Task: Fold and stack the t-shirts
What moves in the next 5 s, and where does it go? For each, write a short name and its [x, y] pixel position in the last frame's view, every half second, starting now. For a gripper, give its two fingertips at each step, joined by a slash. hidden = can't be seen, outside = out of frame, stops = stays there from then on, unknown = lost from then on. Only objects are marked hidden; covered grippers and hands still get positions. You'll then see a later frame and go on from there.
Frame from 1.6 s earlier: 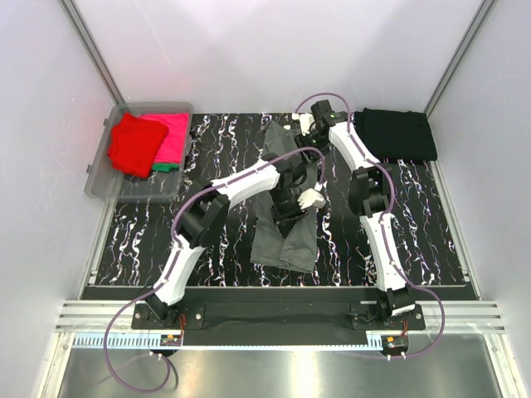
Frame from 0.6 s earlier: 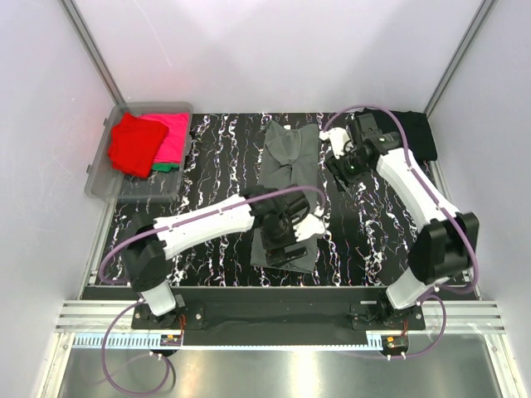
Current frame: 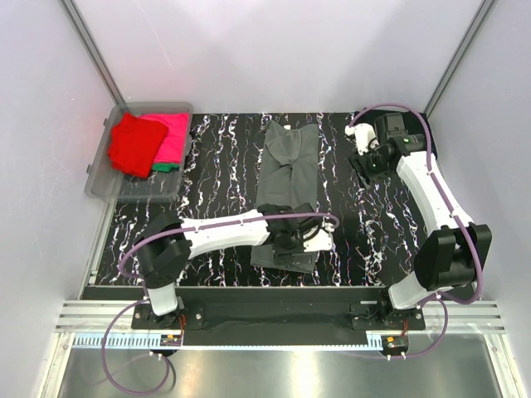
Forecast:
grey t-shirt: [287, 197] [287, 197] [287, 197] [288, 193] [290, 174] [289, 169] stops
robot's left gripper: [283, 235]/[284, 259] [285, 246]/[286, 270] [290, 259]/[290, 262] [291, 248]/[291, 250] [288, 193]/[288, 194] [281, 162]/[281, 164] [291, 151]/[291, 154] [293, 146]/[293, 156] [257, 129]/[271, 153] [249, 203]/[264, 209] [252, 199]/[266, 201]
robot's right gripper: [361, 186]/[373, 178] [363, 185]/[375, 177] [365, 185]/[377, 177] [365, 183]/[377, 175] [366, 172]/[378, 165] [363, 168]/[375, 161] [362, 167]/[374, 160] [362, 168]/[373, 161] [344, 187]/[355, 184] [323, 203]/[330, 205] [309, 205]/[317, 207]

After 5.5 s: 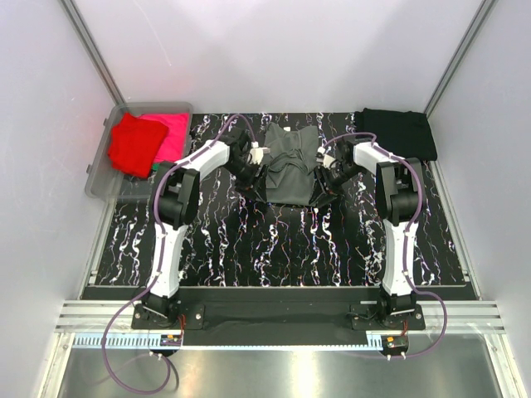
grey t-shirt: [290, 166] [290, 166] [291, 168] [295, 181] [295, 185] [291, 178] [290, 178] [290, 178] [290, 178] [290, 178] [282, 182]
robot's left gripper: [256, 200]/[266, 201] [259, 201]/[262, 201] [260, 203]/[260, 203] [270, 194]/[270, 194] [264, 211]/[264, 211] [259, 161]/[260, 162] [244, 164]/[254, 169] [251, 172]/[259, 175] [260, 185]/[267, 188] stops
robot's right gripper: [311, 206]/[318, 208] [312, 206]/[320, 207] [317, 207]/[317, 207] [329, 194]/[329, 194] [333, 201]/[333, 201] [317, 156]/[322, 154] [323, 164]/[333, 161] [315, 179]/[325, 179] [312, 170]/[321, 169] [305, 175]/[314, 176] [302, 185]/[305, 186]

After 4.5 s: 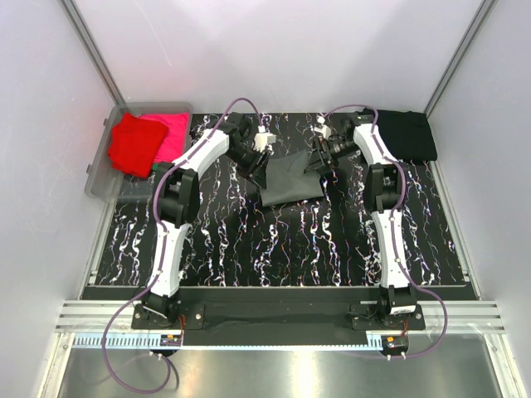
grey t-shirt: [290, 178] [282, 182] [274, 184] [271, 185] [269, 189] [302, 175] [336, 156] [358, 137] [373, 127] [383, 123] [386, 125]
robot's left gripper: [260, 185]/[266, 188] [258, 187]/[264, 190] [242, 189]/[249, 192] [242, 197]/[248, 200] [247, 200]/[253, 203] [228, 180]/[234, 184] [233, 175]/[238, 177] [233, 176]/[238, 179] [234, 179]/[239, 181] stops
robot's right gripper: [304, 176]/[313, 177] [302, 185]/[305, 186] [294, 183]/[299, 185] [289, 181]/[293, 184] [286, 189]/[286, 189] [312, 167]/[312, 167] [352, 147]/[352, 147] [370, 128]/[370, 128] [392, 115]/[392, 115] [402, 109]/[402, 109] [408, 121]/[408, 121]

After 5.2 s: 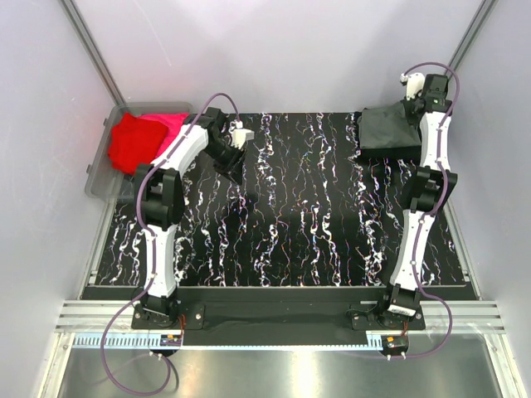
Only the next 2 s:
robot's left gripper: [236, 182]/[241, 185] [236, 184]/[241, 187] [235, 184]/[241, 187] [222, 173]/[237, 181] [243, 169]/[266, 174]
robot's right gripper: [413, 120]/[413, 120] [416, 125]/[416, 125] [414, 123]/[437, 117] [368, 108]/[393, 106] [308, 163]/[332, 161]

